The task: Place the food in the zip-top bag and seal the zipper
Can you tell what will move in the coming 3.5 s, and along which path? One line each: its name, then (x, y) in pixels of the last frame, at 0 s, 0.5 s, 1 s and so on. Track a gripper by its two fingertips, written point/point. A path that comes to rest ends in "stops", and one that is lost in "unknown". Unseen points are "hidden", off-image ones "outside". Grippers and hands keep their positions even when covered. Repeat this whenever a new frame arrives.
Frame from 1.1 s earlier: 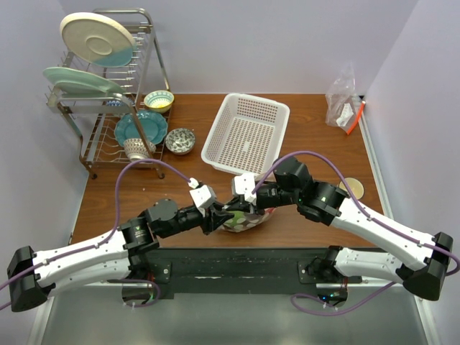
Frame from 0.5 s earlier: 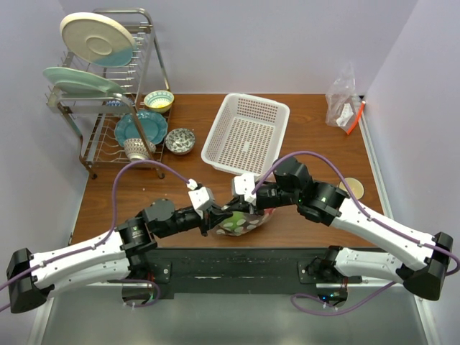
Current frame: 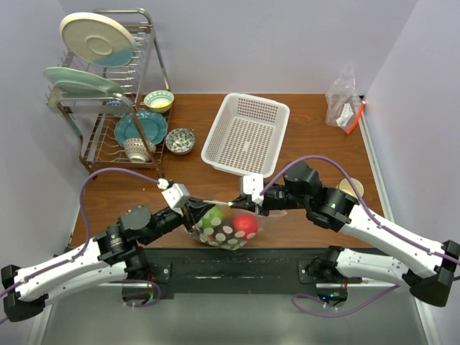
polka-dot zip-top bag with food: (228, 224) (213, 215) (207, 210) (213, 204) (223, 186) (228, 181) (224, 210) (220, 240)
robot's left gripper: (214, 201)/(214, 201) (180, 185)/(180, 185) (174, 186)/(174, 186) (187, 182)/(187, 182) (190, 162)/(190, 162) (186, 154)/(206, 156) (161, 148)/(187, 152) (154, 171)/(178, 174)
robot's right gripper: (231, 203)/(231, 203) (245, 206)/(245, 206) (254, 210)/(254, 210) (258, 195)/(258, 195) (265, 164)/(265, 164) (256, 156)/(281, 142) (275, 154)/(302, 144) (276, 180)/(299, 181)

